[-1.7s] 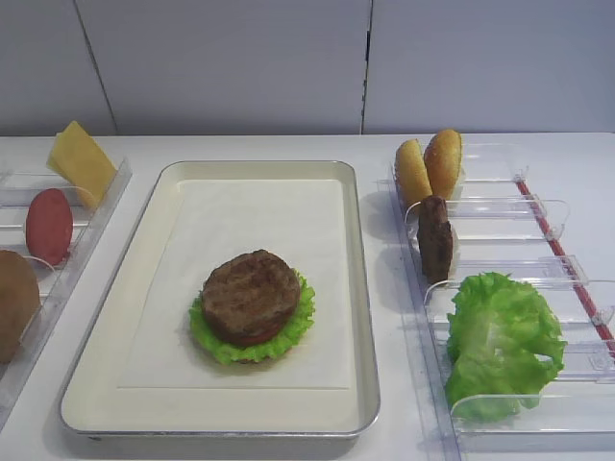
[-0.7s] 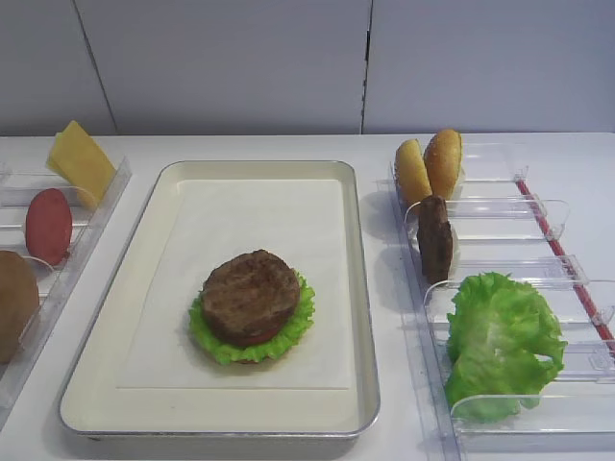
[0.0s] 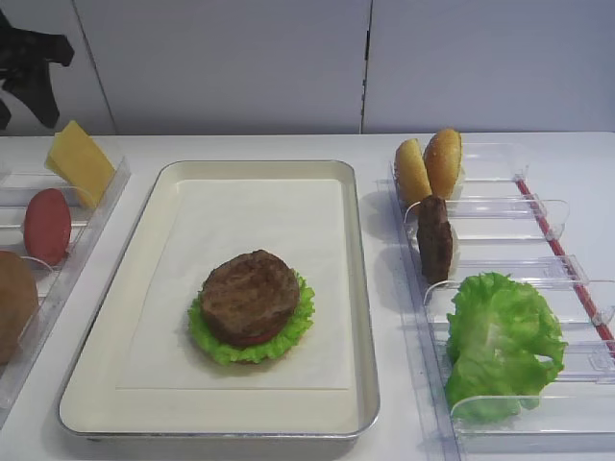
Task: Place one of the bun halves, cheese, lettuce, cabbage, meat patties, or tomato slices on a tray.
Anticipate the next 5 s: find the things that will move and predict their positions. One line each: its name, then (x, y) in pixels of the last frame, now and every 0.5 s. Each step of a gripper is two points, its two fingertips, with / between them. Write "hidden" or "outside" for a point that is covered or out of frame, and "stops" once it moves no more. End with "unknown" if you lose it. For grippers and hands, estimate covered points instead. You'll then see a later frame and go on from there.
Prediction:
yellow cheese slice: (84, 165) (84, 165) (84, 165) (83, 166) (82, 169) (93, 138) (103, 107) (136, 124) (198, 200) (247, 236) (268, 255)
robot's left gripper: (17, 120)/(54, 118) (47, 122)/(80, 120) (60, 135)/(92, 133) (66, 138)/(91, 136) (74, 151)/(91, 150) (80, 132)/(80, 132) (104, 55)/(104, 55) (86, 106)/(86, 106) (171, 202)/(171, 202) (250, 229)/(250, 229) (257, 247)/(257, 247)

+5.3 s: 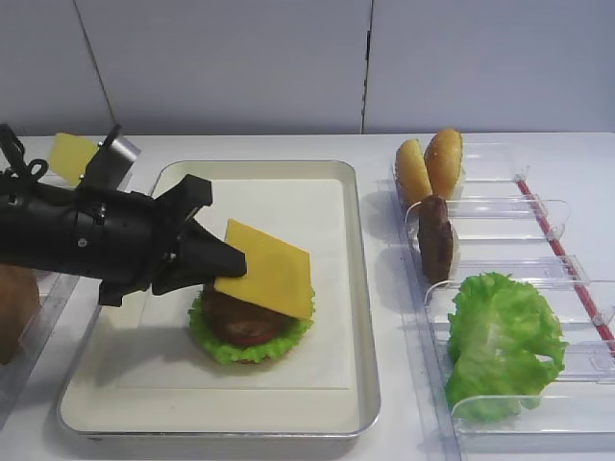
yellow cheese slice: (265, 269) (256, 279) (254, 279) (252, 281) stops
robot's left gripper: (245, 268)/(245, 268) (231, 283)/(231, 283) (228, 284)/(228, 284) (226, 288)/(226, 288) (223, 292)/(227, 289) (219, 297)/(239, 282) (223, 290)/(243, 274) (221, 296)/(241, 281) (208, 298)/(231, 284) (161, 282)/(188, 274) (67, 208)/(99, 210)

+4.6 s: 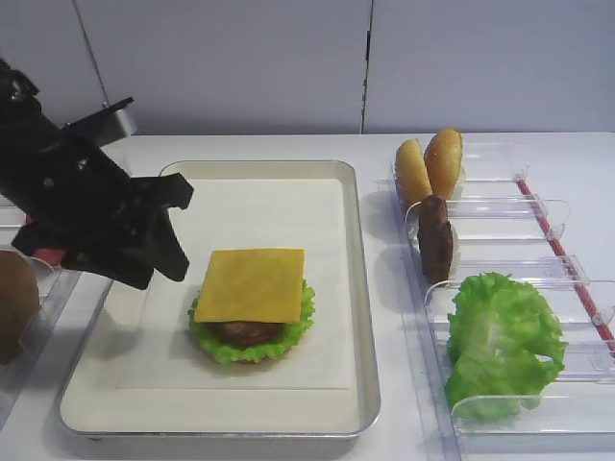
robot's left gripper: (151, 276)/(179, 269) (61, 202)/(93, 205) outside/(33, 212) outside outside stops

